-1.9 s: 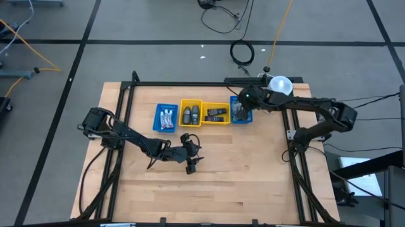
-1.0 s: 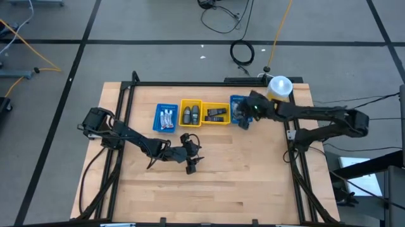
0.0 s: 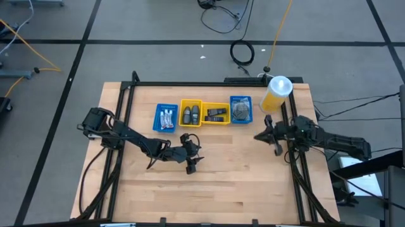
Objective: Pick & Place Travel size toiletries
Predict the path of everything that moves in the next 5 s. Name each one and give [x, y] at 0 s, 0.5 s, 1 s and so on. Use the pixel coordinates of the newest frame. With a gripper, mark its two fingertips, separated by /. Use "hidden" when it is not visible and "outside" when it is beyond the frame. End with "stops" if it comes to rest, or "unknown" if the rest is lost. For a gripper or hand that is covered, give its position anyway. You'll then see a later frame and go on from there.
robot's left gripper: [202, 148]/[204, 157] [202, 148]/[204, 157] [204, 148]/[206, 158] [188, 139]/[188, 142] [166, 129]/[166, 130] [158, 127]/[158, 127] [159, 126]/[159, 127] [158, 129]/[158, 130] [158, 136]/[158, 138] stops

